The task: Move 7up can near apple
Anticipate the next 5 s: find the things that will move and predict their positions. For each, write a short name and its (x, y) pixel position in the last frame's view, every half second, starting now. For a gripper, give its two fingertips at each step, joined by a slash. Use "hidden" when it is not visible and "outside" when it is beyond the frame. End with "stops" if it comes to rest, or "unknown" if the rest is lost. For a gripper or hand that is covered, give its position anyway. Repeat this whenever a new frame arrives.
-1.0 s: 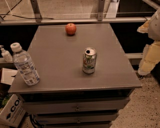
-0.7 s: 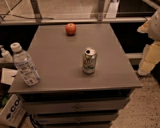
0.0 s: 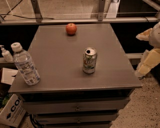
7up can: (90, 61) (90, 61) (90, 61) (90, 61) (90, 61) (90, 61) (90, 59) (90, 56) (90, 54) (94, 41) (96, 34)
robot gripper: (136, 37)/(137, 75) (126, 43)/(127, 77) (112, 47)/(113, 80) (113, 47)/(113, 80) (109, 47)/(108, 79) (101, 45)/(98, 75) (95, 46)/(92, 71) (91, 47)/(88, 65) (88, 48)/(84, 59) (92, 35)/(88, 46) (94, 29)/(90, 40)

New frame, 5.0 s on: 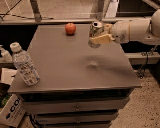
7up can: (96, 34) (95, 31) (93, 28) (89, 26) (86, 24) (83, 24) (82, 25) (81, 26) stops
robot gripper: (94, 29)/(90, 40) (92, 27)/(89, 36) (90, 25)/(88, 32) (86, 23)/(84, 30) (83, 22)/(81, 27) (80, 21)/(78, 26) (79, 22)/(77, 28) (79, 23)/(77, 29) (78, 24)/(76, 30) (80, 21)/(77, 33) (85, 21)/(83, 35)

